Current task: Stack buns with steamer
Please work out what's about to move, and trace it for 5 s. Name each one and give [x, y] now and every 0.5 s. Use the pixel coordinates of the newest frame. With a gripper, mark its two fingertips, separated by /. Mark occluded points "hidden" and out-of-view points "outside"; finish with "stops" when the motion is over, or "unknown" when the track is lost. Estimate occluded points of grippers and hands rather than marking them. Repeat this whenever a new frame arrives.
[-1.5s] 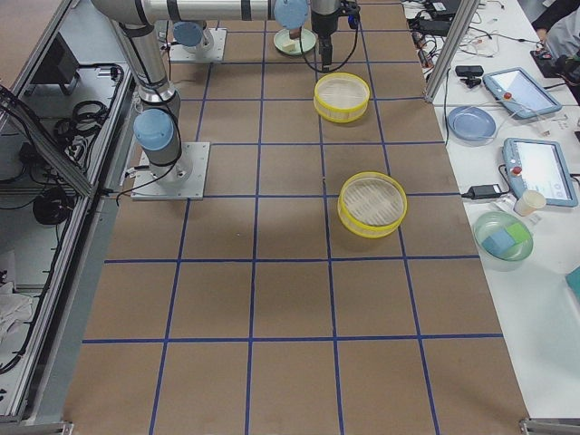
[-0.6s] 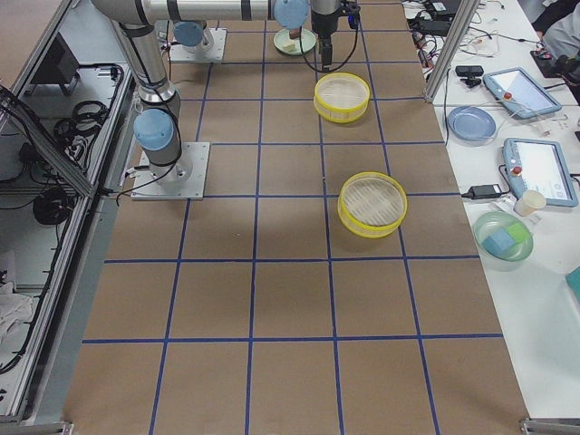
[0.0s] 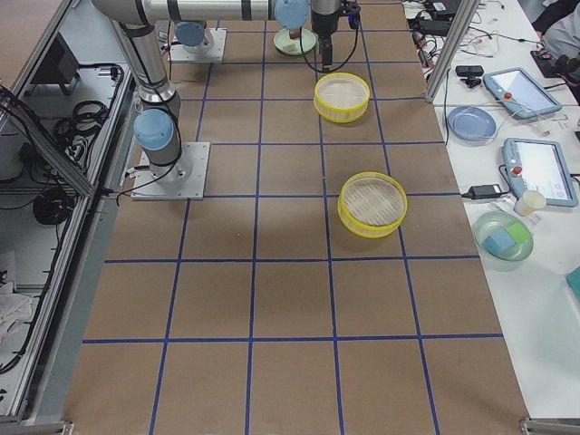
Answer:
white bun: [289, 46] [289, 46] [289, 46] [289, 46] [289, 46] [290, 44] [307, 31] [329, 21] [346, 41] [353, 62] [347, 68]
robot's left gripper: outside outside/[307, 5] [301, 6]/[307, 16] [293, 27]/[300, 37] [288, 39]/[295, 49] [288, 43]/[292, 49] [300, 36]/[301, 37] [330, 19]/[331, 20] [355, 37]/[356, 37] [355, 65]/[356, 65] [346, 75]/[352, 75]
robot's right gripper: [323, 55]/[325, 73] [323, 55]/[325, 73] [323, 56]/[325, 73] [325, 57]/[328, 75] [344, 91]/[346, 111] [368, 155]/[374, 178] [379, 200]/[387, 224] [379, 215]/[388, 239] [377, 222]/[384, 243] [377, 231]/[380, 239] [380, 230]/[381, 232]

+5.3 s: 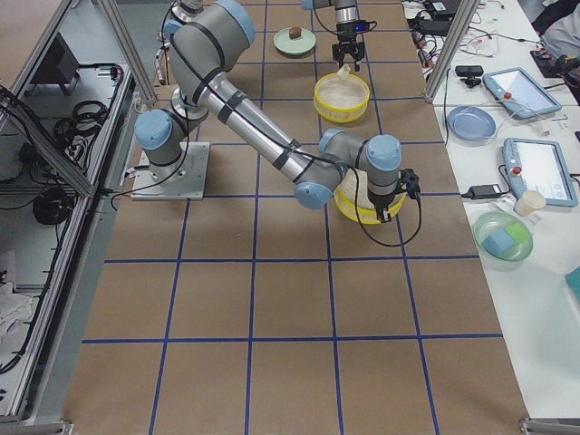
yellow steamer basket: [370, 191] [371, 166] [369, 134] [362, 94] [354, 80] [347, 82] [345, 84] stops
robot's left gripper: [344, 71]/[358, 71] [344, 69]/[360, 68] [349, 48]/[362, 51] [336, 18]/[343, 27] [317, 11]/[316, 23] [302, 18]/[301, 29] [298, 24]/[301, 35] [294, 26]/[299, 37] [292, 31]/[295, 38] [298, 31]/[299, 33] [318, 22]/[319, 23]
robot's right gripper: [380, 217]/[381, 219] [381, 187]/[381, 190] [378, 160]/[378, 162] [367, 113]/[367, 115] [349, 93]/[348, 95] [344, 96]/[344, 97] [344, 98]/[343, 99] [341, 100]/[341, 102] [342, 101]/[341, 102] [342, 102]/[341, 105] [348, 86]/[346, 98]

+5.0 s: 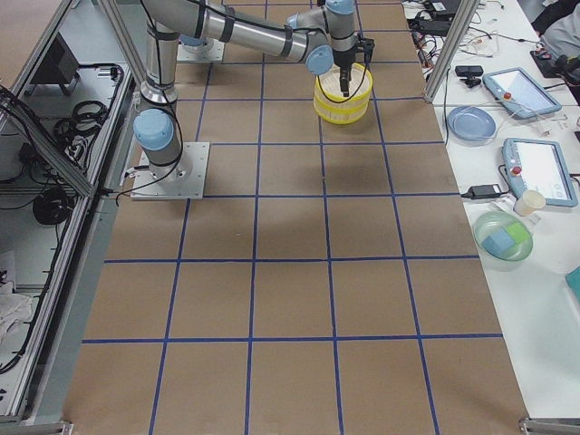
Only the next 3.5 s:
brown bun: hidden hidden hidden [344, 55] [335, 67] [331, 74] stops
robot's left gripper: [320, 21]/[322, 23] [348, 27]/[350, 27] [352, 41]/[353, 40] [343, 57]/[345, 57] [335, 60]/[348, 59] [338, 48]/[356, 47] [337, 15]/[348, 21] outside
robot's right gripper: [348, 83]/[347, 97] [337, 70]/[337, 89] [317, 55]/[318, 75] [318, 53]/[319, 72] [321, 56]/[323, 74] stops

